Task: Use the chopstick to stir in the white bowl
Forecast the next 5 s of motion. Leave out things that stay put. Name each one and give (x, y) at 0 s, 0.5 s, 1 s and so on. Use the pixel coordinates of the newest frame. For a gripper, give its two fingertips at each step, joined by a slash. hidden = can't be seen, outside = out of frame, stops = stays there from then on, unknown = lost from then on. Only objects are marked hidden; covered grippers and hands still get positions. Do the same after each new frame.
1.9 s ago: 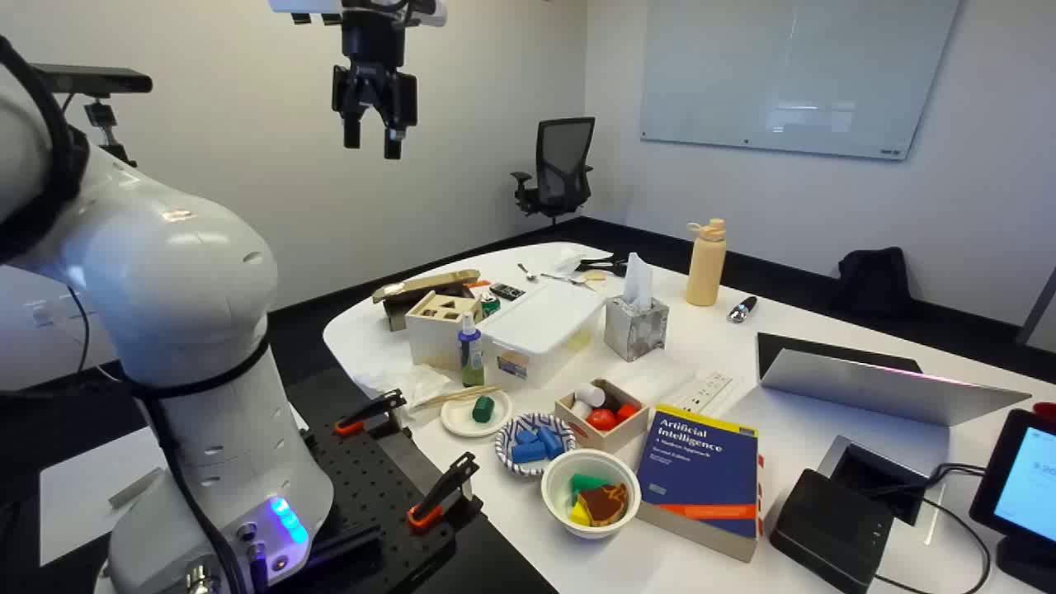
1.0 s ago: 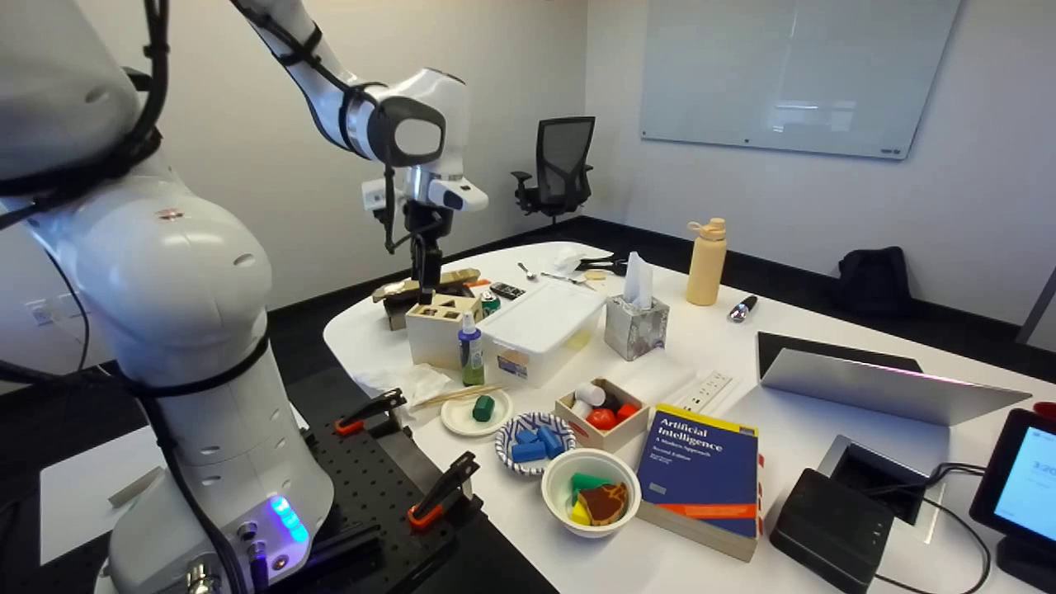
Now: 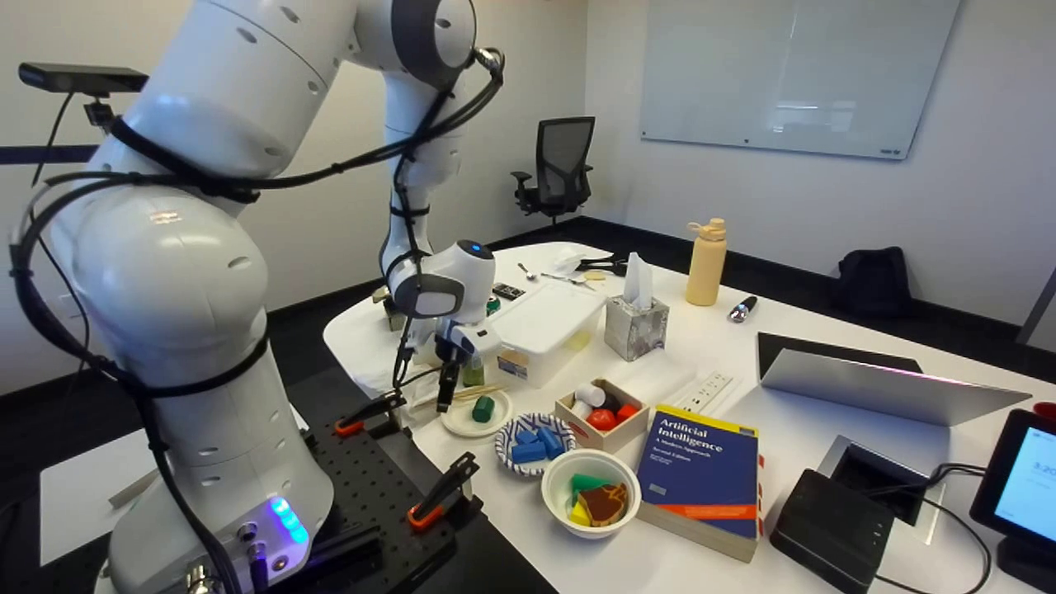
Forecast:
wooden chopstick: (455, 396) (457, 397) (458, 397) (459, 397) (459, 386) (464, 370) (485, 364) (516, 380) (538, 407) (549, 434) (551, 438)
crumpled white tissue: (421, 388) (421, 389) (421, 390) (421, 391) (417, 384) (416, 380) (429, 383) (462, 397) (491, 411) (509, 420) (519, 415)
gripper: (443, 410)/(447, 381) (454, 413)/(459, 384) (454, 411)/(456, 395) (456, 403)/(456, 400) (455, 393)/(455, 391) (451, 373)/(452, 371) (469, 356)/(470, 354) (501, 378)/(502, 376) (528, 398)/(530, 396) (539, 416)/(541, 414) (543, 420)/(546, 418)

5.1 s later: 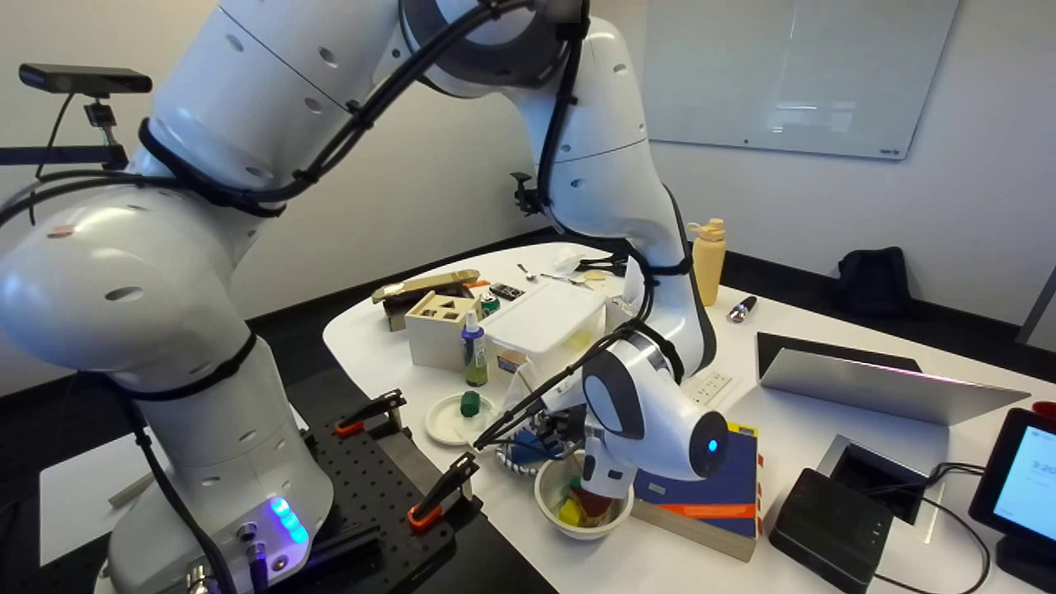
gripper: (544, 420)/(546, 418) (552, 431)/(554, 429) (540, 418)/(542, 416) (532, 423)/(534, 422) (539, 450)/(541, 449) (560, 456)/(563, 455) (549, 429)/(551, 428) (547, 433)/(549, 432) (562, 448)/(565, 447) (560, 432)/(563, 431) (540, 423)/(543, 422)

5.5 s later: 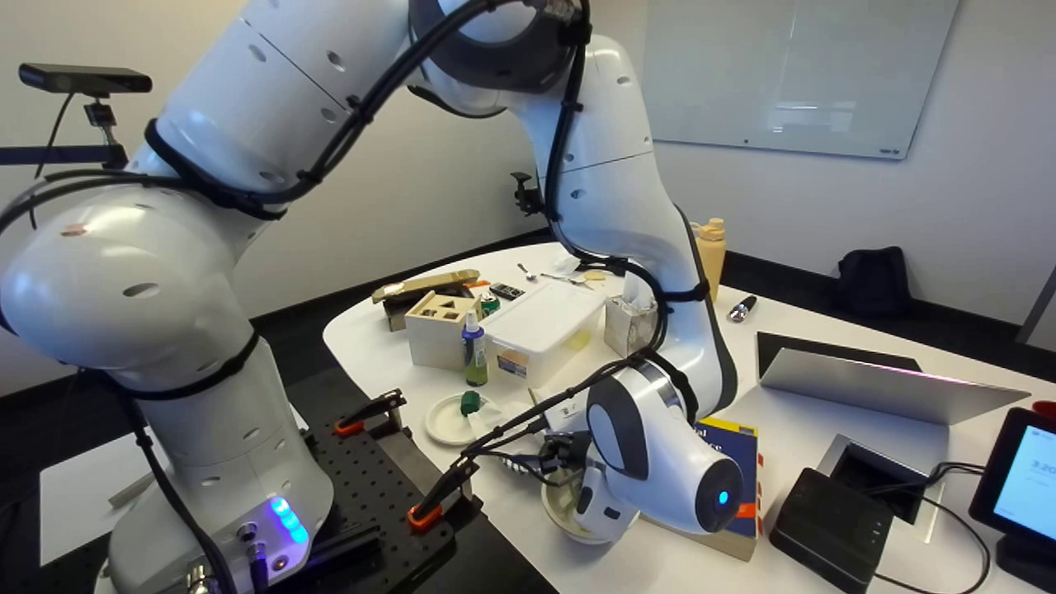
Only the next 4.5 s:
wooden chopstick: (553, 452) (549, 451) (540, 442) (536, 434) (501, 410) (452, 380) (451, 382) (449, 384) (456, 387) (467, 391)
gripper: (547, 444)/(550, 443) (555, 451)/(557, 449) (532, 427)/(534, 426) (529, 430)/(531, 428) (494, 399)/(496, 397) (434, 376)/(435, 375) (420, 373)/(420, 371) (443, 385)/(443, 383) (454, 395)/(454, 393) (463, 402)/(465, 386)

